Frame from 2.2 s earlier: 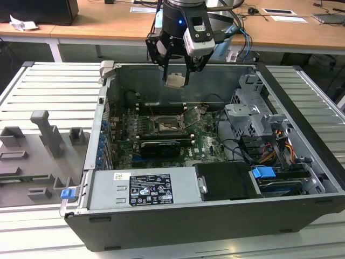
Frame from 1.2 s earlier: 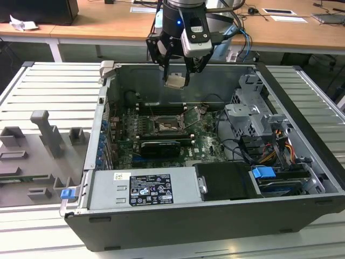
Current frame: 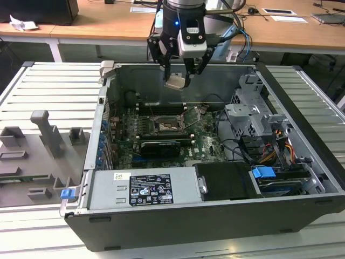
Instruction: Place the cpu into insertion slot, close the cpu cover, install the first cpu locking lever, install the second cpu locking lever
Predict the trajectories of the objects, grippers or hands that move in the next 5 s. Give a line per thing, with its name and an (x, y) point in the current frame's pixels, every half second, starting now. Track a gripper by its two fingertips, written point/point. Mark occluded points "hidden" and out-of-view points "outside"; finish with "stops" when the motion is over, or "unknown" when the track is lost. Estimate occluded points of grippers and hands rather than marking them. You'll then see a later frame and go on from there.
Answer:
gripper: (185, 88)/(168, 83) (186, 88)/(169, 83) (186, 89)/(169, 83) (186, 89)/(170, 83) (186, 90)/(170, 84) (186, 92)/(171, 84) (186, 92)/(171, 85) (186, 93)/(171, 85) stops

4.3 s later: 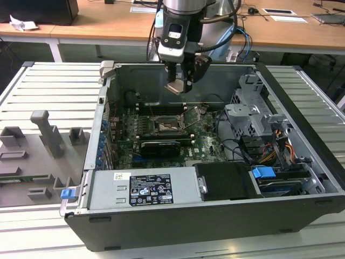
silver CPU chip: (177, 87) (177, 88) (177, 89) (178, 90) (178, 91) (178, 92) (178, 93) (178, 94) (179, 95) stops
gripper: (186, 94)/(172, 85) (186, 95)/(174, 85) (185, 97)/(175, 87) (185, 99)/(176, 88) (185, 100)/(176, 89) (184, 101)/(176, 90) (184, 101)/(177, 90) (184, 102)/(177, 91) (183, 104)/(179, 93) stops

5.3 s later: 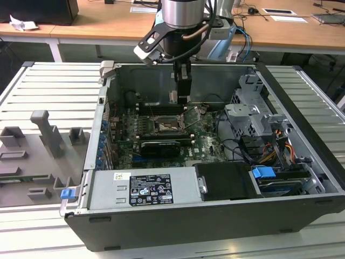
silver CPU chip: (180, 97) (179, 98) (179, 99) (178, 102) (177, 104) (176, 106) (173, 110) (171, 112) (169, 114) (168, 117) (168, 120)
gripper: (182, 106)/(180, 95) (181, 107)/(181, 95) (180, 109)/(180, 97) (181, 110)/(178, 99) (181, 111)/(178, 100) (179, 115)/(177, 104) (176, 120)/(173, 108) (173, 122)/(171, 110) (172, 124)/(170, 113) (170, 126)/(169, 115) (170, 128)/(168, 117)

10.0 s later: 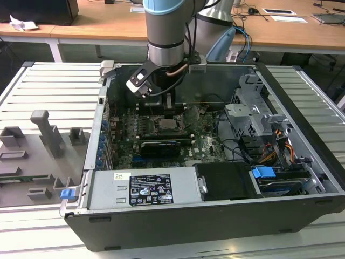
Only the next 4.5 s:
gripper: (169, 120)/(169, 120) (172, 120)/(172, 120) (173, 118)/(173, 118) (173, 116)/(173, 116) (173, 114)/(173, 114) (174, 110)/(174, 110) (176, 110)/(176, 110) (179, 110)/(179, 110) (180, 110)/(180, 110) (182, 110)/(182, 110)

